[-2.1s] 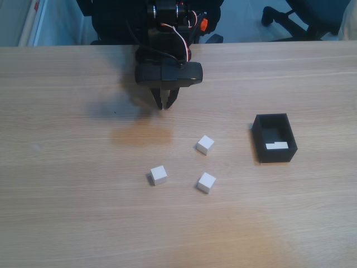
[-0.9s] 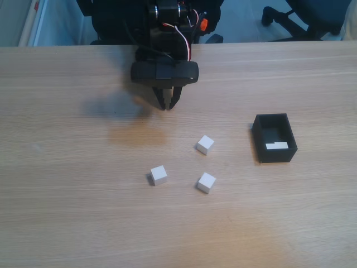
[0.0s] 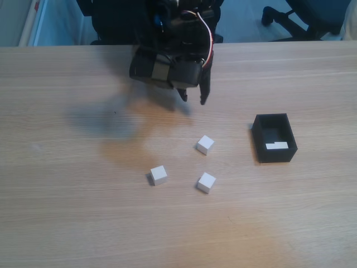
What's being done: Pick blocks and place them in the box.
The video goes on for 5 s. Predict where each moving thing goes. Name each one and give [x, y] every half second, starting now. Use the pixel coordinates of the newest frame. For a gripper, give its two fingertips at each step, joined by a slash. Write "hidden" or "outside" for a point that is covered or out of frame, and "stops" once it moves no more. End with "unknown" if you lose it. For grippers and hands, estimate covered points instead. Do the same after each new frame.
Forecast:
white cube: [205, 145] [205, 145] [205, 145] [205, 145] [204, 144] [234, 130] [271, 112] [274, 130] stops
gripper: [189, 104]/[200, 106] [192, 117]/[206, 124] [200, 130]/[215, 137] [202, 140]/[217, 147] [200, 145]/[208, 148] [218, 136]/[225, 137] [273, 111]/[280, 109] [273, 116]/[285, 113] [211, 122]/[216, 122] [191, 148]/[209, 154] [192, 167]/[210, 173]

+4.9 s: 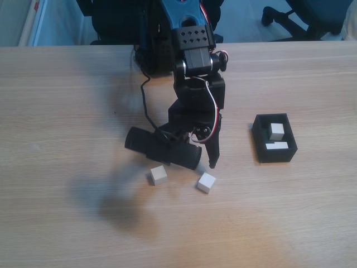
white cube: [206, 183] [206, 183] hidden hidden [253, 133] [270, 128] [284, 124] [269, 137] stops
gripper: [191, 164]/[209, 170] [194, 176]/[213, 182] [198, 184]/[217, 190] [200, 189]/[206, 191] [234, 156]/[241, 157] [289, 112]/[297, 110] [280, 121]/[294, 117] [215, 123]/[226, 123] [169, 118]/[179, 117] [150, 140]/[165, 138] [138, 157]/[162, 154]

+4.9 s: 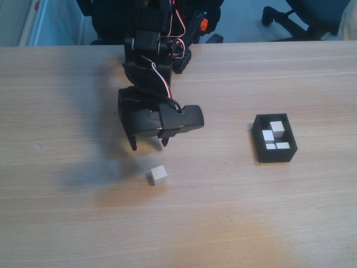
white cube: [159, 175] [159, 175] [159, 175] [155, 176] [166, 168] [232, 133] [278, 117] [274, 131] [275, 136] [276, 140] [276, 140]
gripper: [138, 153]/[162, 151] [139, 170]/[163, 167] [140, 181]/[164, 178] [145, 184]/[160, 183] [160, 175]/[167, 175] [233, 145]/[240, 143] [284, 112]/[291, 109] [272, 119]/[285, 115] [211, 109]/[211, 109] [173, 113]/[173, 113] [168, 109]/[168, 109]

